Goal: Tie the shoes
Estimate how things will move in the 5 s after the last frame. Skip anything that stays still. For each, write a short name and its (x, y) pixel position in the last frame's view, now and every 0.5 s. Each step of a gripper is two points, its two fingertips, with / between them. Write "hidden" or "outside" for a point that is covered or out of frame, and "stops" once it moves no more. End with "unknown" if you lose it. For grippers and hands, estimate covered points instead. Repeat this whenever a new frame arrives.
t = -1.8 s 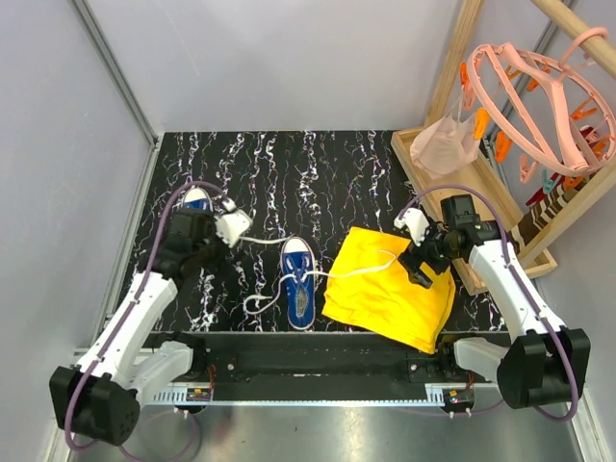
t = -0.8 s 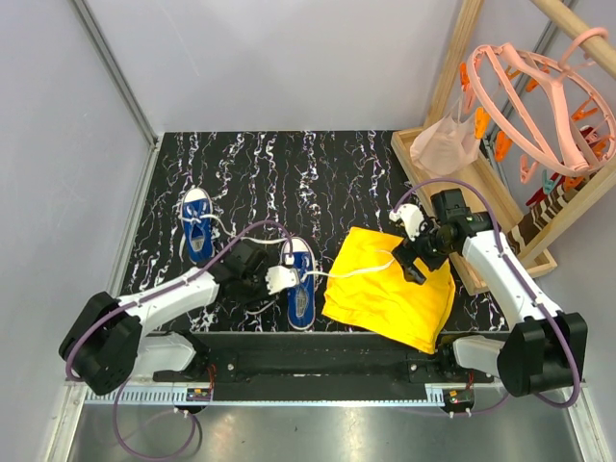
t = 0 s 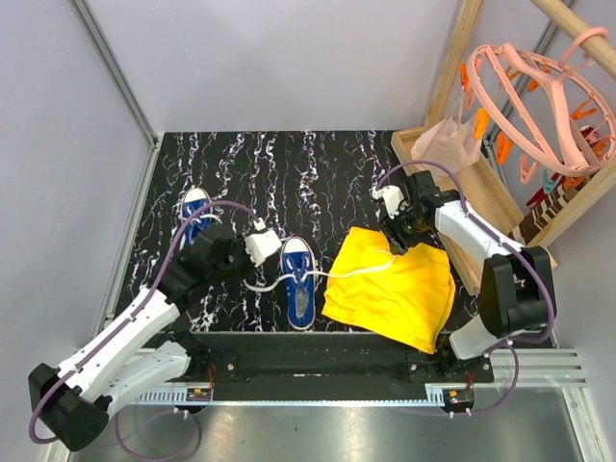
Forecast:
white shoelace: (314, 273) (314, 271) (311, 269) (300, 268) (283, 277) (276, 284) (275, 284) (268, 282) stops
robot's left gripper: (257, 261)/(257, 261) (250, 246)/(250, 246) (251, 246)/(251, 246) (253, 264)/(253, 264) (247, 300)/(247, 300) (244, 315)/(244, 315) (256, 281)/(256, 281) (244, 242)/(244, 242) stops
robot's right gripper: (393, 253)/(404, 243) (389, 257)/(396, 249) (391, 253)/(391, 253) (313, 216)/(313, 216) (237, 278)/(237, 278) (232, 291)/(233, 289) (273, 242)/(279, 230) (310, 269)/(314, 254) (256, 315)/(254, 299) (237, 318)/(234, 304) (241, 314)/(241, 314)

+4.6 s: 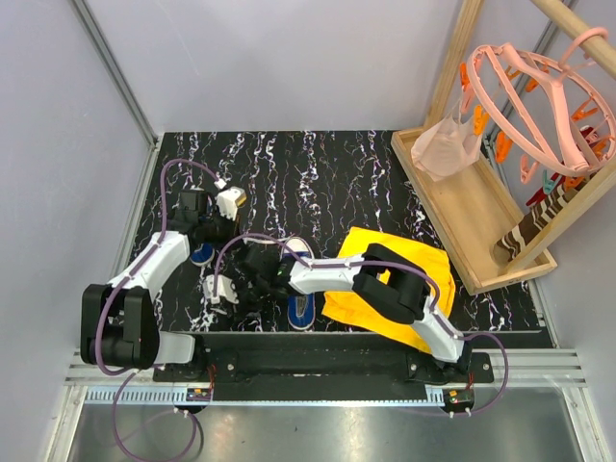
white shoelace: (268, 282) (269, 283) (279, 286) (287, 288) stops
robot's left gripper: (244, 244)/(244, 244) (245, 243)/(245, 243) (244, 259)/(244, 259) (251, 301)/(251, 307) (281, 259)/(283, 264) (292, 264)/(294, 268) (295, 269)/(296, 270) (297, 265)/(297, 265) stops
robot's right gripper: (237, 319)/(233, 305) (244, 312)/(244, 312) (305, 269)/(305, 269) (324, 282)/(324, 282) (316, 277)/(316, 277) (314, 277)/(314, 277) (316, 275)/(316, 275) (316, 275)/(316, 275) (312, 275)/(312, 275) (296, 274)/(296, 274) (301, 269)/(301, 269)

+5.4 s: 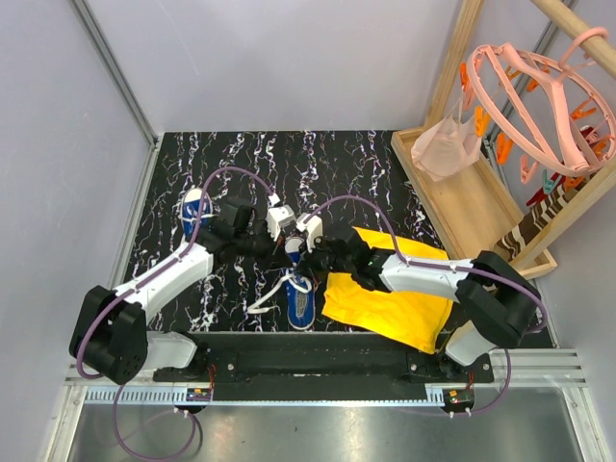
robot's left gripper: (293, 265)/(293, 265) (265, 247)/(270, 257) (276, 260)/(275, 274) (286, 257)/(283, 273) (291, 261)/(289, 268) (292, 255)/(289, 268) (291, 255)/(284, 270) (295, 256)/(289, 268) (296, 260)/(292, 267) (295, 264)/(293, 268) (291, 264)/(291, 264)

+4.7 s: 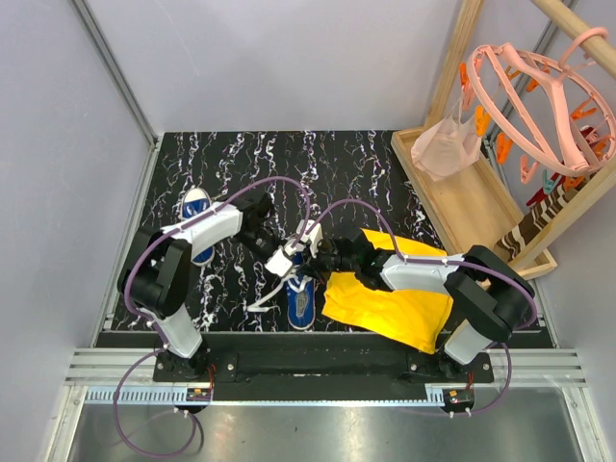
robot's left gripper: (293, 269)/(293, 269) (284, 259)/(284, 259) (277, 266)/(277, 266) (275, 267)/(275, 267) (277, 267)/(277, 267) (279, 263)/(279, 263) (281, 262)/(281, 262) (281, 262)/(281, 262) (281, 259)/(281, 259) (277, 269)/(277, 269) (273, 270)/(273, 270)
robot's right gripper: (298, 270)/(298, 270) (299, 273)/(302, 263) (301, 274)/(304, 263) (296, 270)/(299, 259) (286, 266)/(290, 258) (288, 267)/(291, 260) (280, 279)/(286, 267) (280, 276)/(286, 266) (285, 263)/(285, 263) (298, 263)/(298, 263) (299, 271)/(306, 263)

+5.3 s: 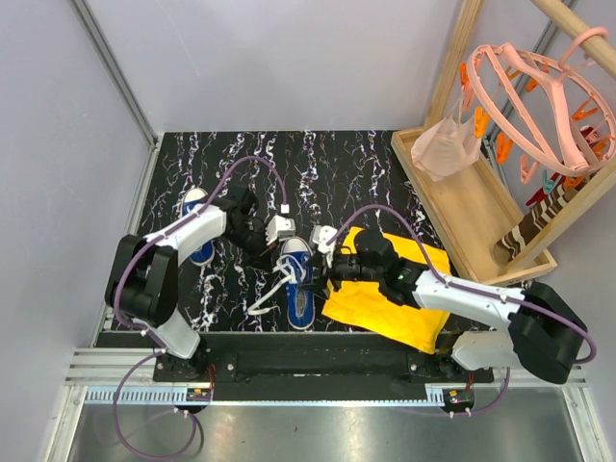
white shoelace: (283, 282) (283, 282) (283, 282) (284, 279) (299, 268) (308, 272) (308, 270) (305, 272) (303, 275) (300, 277) (297, 277)
robot's left gripper: (273, 271)/(273, 271) (272, 275)/(272, 275) (274, 274)/(274, 274) (274, 271)/(274, 271) (268, 261)/(268, 261) (249, 261)/(249, 261) (228, 246)/(228, 246) (204, 231)/(204, 231) (229, 237)/(229, 237) (275, 279)/(275, 279) (284, 273)/(284, 273)
robot's right gripper: (298, 286)/(304, 265) (267, 318)/(267, 301) (262, 322)/(260, 306) (263, 302)/(263, 302) (337, 269)/(337, 269) (390, 280)/(390, 280) (419, 270)/(419, 270) (412, 275)/(412, 275) (383, 285)/(383, 285) (331, 303)/(331, 303) (321, 314)/(321, 314)

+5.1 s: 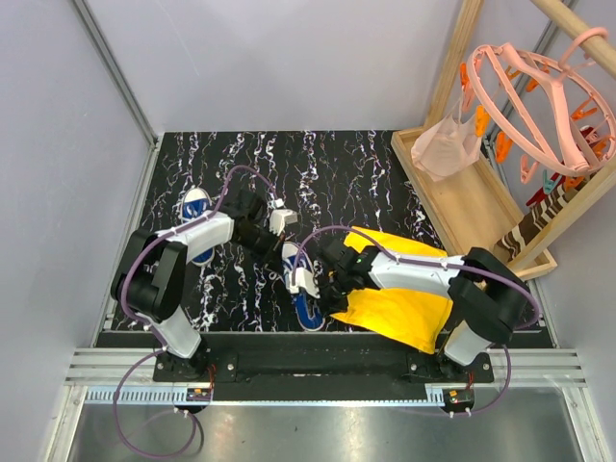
white shoelace: (296, 277) (295, 275) (294, 274) (295, 268) (297, 270) (296, 274) (287, 268) (293, 274) (298, 285) stops
robot's left gripper: (284, 273)/(284, 273) (287, 270)/(287, 270) (288, 267)/(288, 267) (274, 256)/(274, 256) (225, 261)/(225, 261) (198, 273)/(198, 273) (173, 234)/(173, 234) (200, 274)/(200, 274) (200, 270)/(214, 298) (238, 249)/(249, 280) (264, 289)/(264, 301)
robot's right gripper: (321, 315)/(321, 315) (318, 315)/(318, 315) (315, 315)/(315, 315) (317, 291)/(317, 291) (386, 293)/(386, 293) (413, 284)/(413, 284) (410, 287)/(410, 287) (404, 287)/(404, 287) (379, 288)/(389, 258) (349, 273)/(358, 242) (352, 288)/(357, 259)

